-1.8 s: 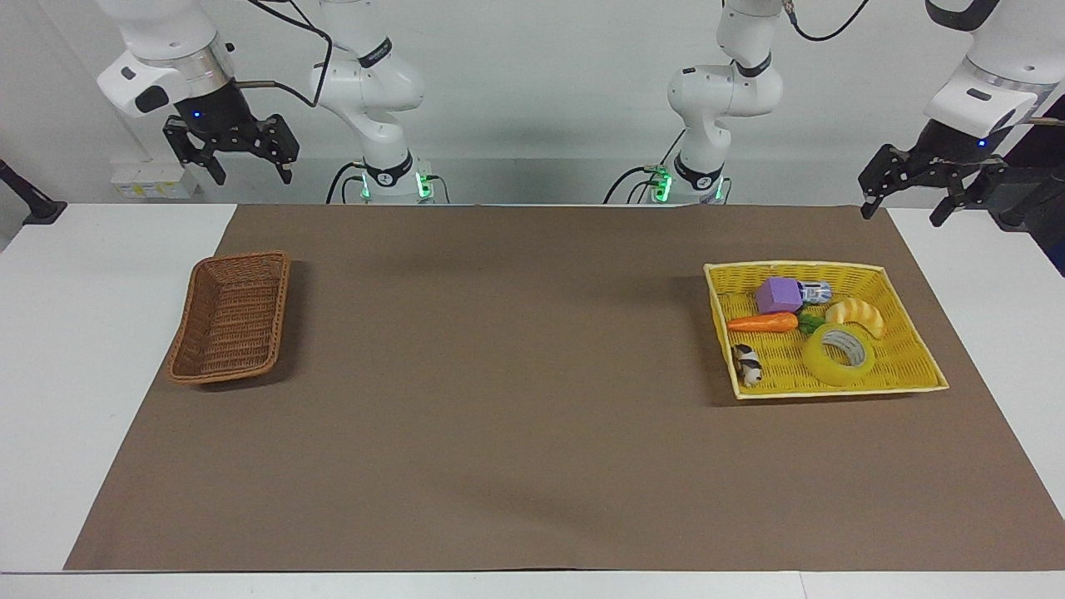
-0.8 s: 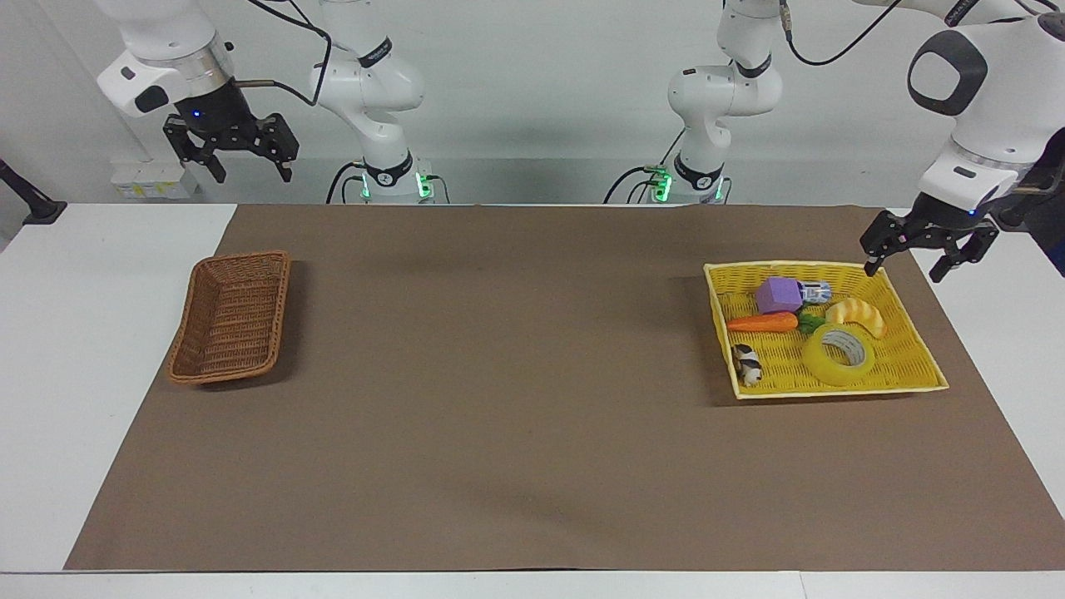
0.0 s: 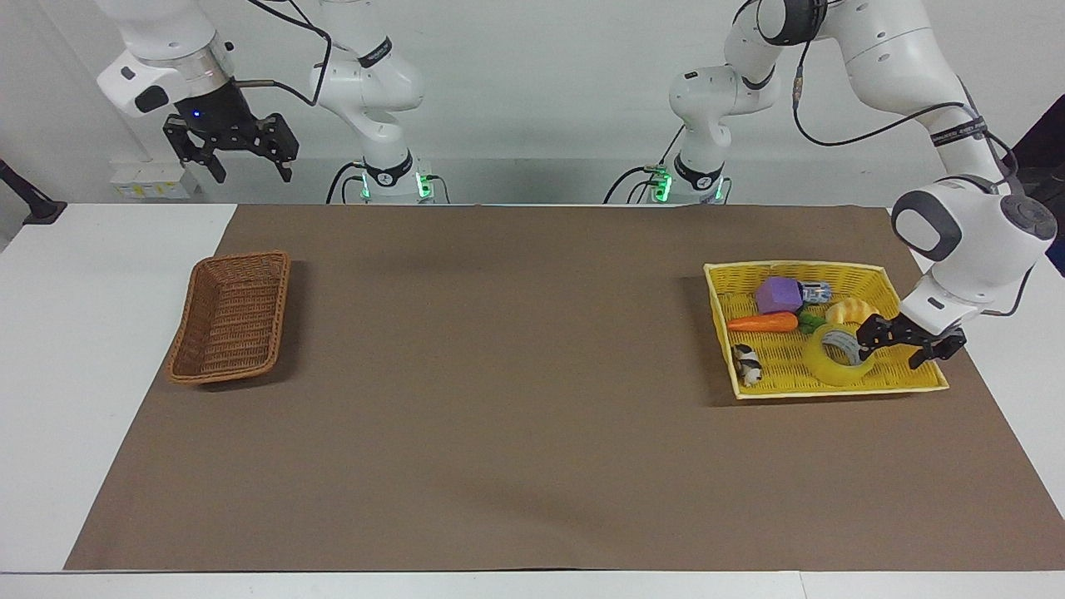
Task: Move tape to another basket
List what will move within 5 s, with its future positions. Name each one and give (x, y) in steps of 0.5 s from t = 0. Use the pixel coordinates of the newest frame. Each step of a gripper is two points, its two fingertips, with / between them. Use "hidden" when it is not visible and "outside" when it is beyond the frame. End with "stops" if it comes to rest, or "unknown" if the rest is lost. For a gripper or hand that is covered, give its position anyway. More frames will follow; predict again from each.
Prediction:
yellow tape roll: (839, 353) (839, 354) (846, 345) (811, 329) (736, 316) (651, 311) (610, 304) (586, 299) (567, 294) (564, 291) (559, 286)
robot's left gripper: (865, 358)/(912, 366) (853, 361)/(881, 365) (870, 362)/(882, 364) (852, 323)/(865, 326) (751, 322)/(763, 325) (662, 316)/(673, 319) (627, 311)/(637, 314) (604, 306)/(614, 309) (587, 300)/(596, 302) (583, 297)/(593, 300) (574, 292)/(599, 298)
robot's right gripper: (224, 178)/(285, 177) (224, 178)/(285, 177) (224, 178)/(285, 177) (227, 179)/(288, 178) (277, 220)/(329, 211) (374, 258)/(414, 240) (475, 293)/(512, 272) (531, 298)/(566, 279) (542, 298)/(566, 285) (546, 299)/(562, 291) (558, 295)/(558, 295)

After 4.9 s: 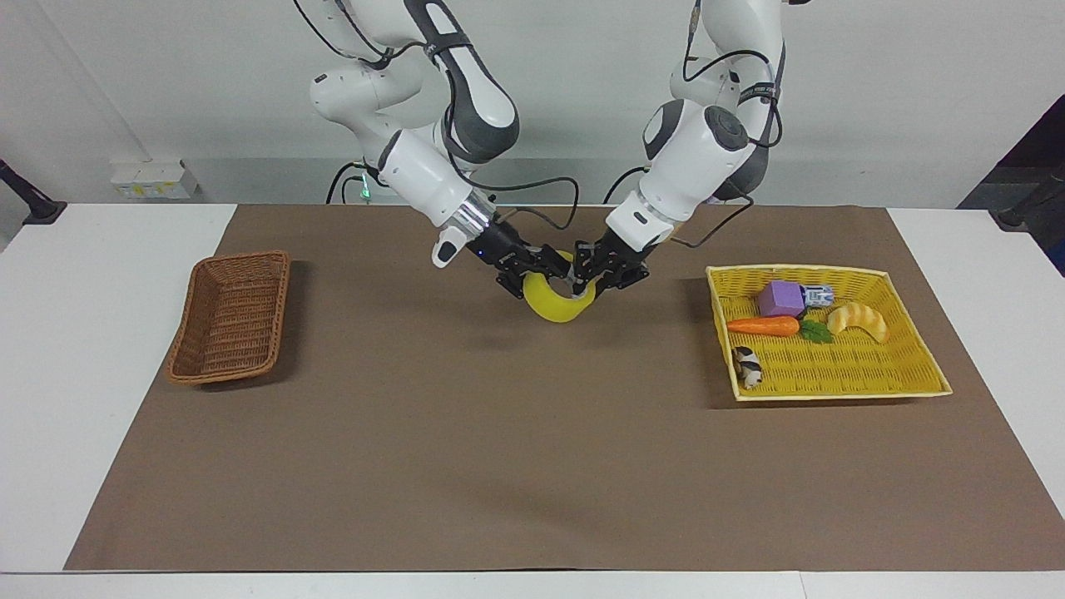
yellow tape roll: (559, 286) (561, 285) (544, 285) (507, 286) (450, 288) (396, 278) (335, 253) (289, 241) (257, 253) (228, 271) (226, 286)
robot's left gripper: (575, 292)/(591, 297) (584, 290)/(627, 301) (659, 297)/(706, 306) (777, 295)/(833, 304) (862, 240)/(926, 247) (865, 227)/(930, 234) stops
robot's right gripper: (558, 296)/(558, 296) (561, 294)/(561, 294) (556, 287)/(556, 287) (507, 291)/(507, 291) (449, 294)/(449, 294) (396, 284)/(396, 284) (333, 257)/(333, 257) (289, 246)/(289, 246) (239, 237)/(239, 237) (222, 267)/(222, 267) (210, 280)/(230, 282)

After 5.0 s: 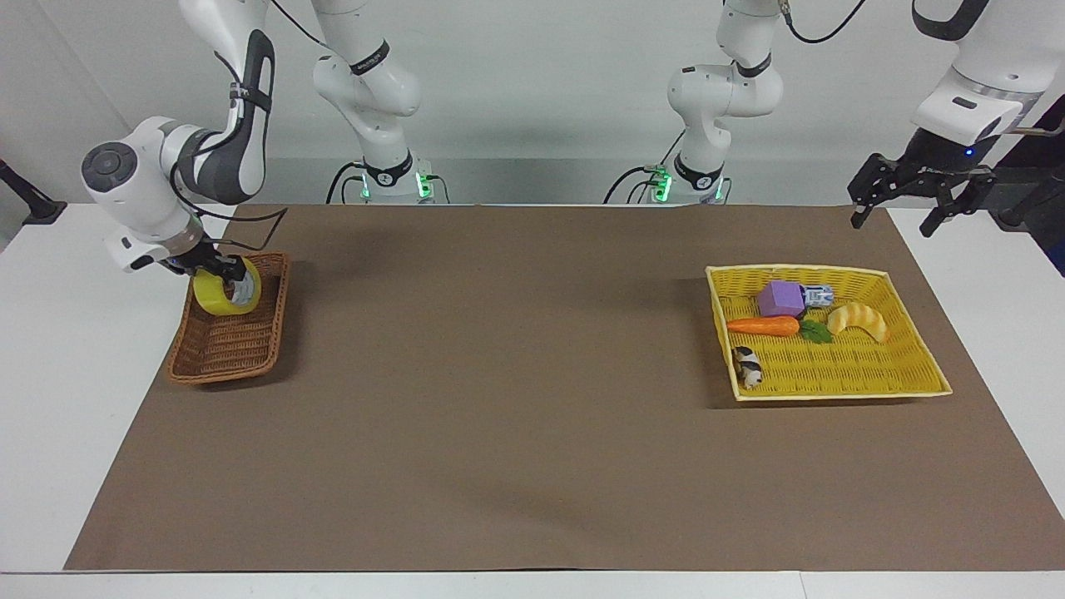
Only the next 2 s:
robot's right gripper: (210, 281)/(230, 283) (197, 286)/(245, 289) (181, 294)/(235, 296) (215, 303)/(271, 311) (231, 239)/(292, 242)

